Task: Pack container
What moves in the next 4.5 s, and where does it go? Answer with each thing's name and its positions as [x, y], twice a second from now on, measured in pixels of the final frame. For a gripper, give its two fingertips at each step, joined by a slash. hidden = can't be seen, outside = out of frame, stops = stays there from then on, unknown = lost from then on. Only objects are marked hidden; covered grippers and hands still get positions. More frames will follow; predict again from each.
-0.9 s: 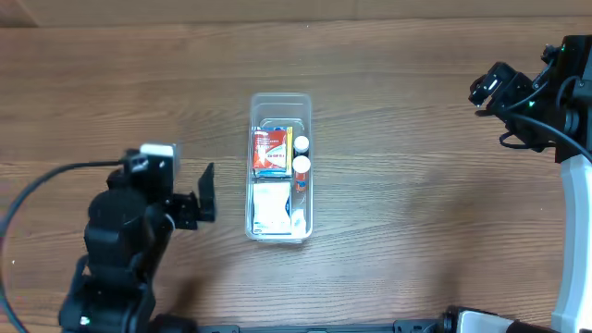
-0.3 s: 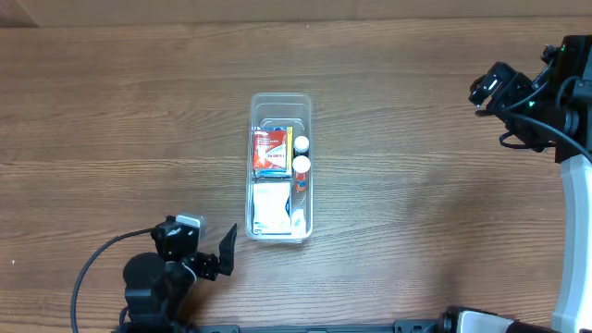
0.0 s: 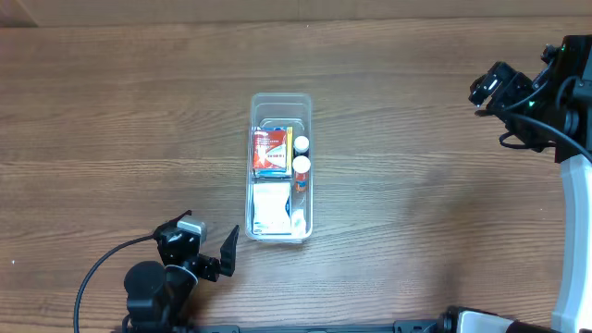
robot's right gripper: [474, 87]/[515, 118] [474, 87]/[515, 118] [474, 87]/[515, 118] [465, 97]/[511, 123] [468, 163]/[522, 176] [430, 206]/[475, 210] stops

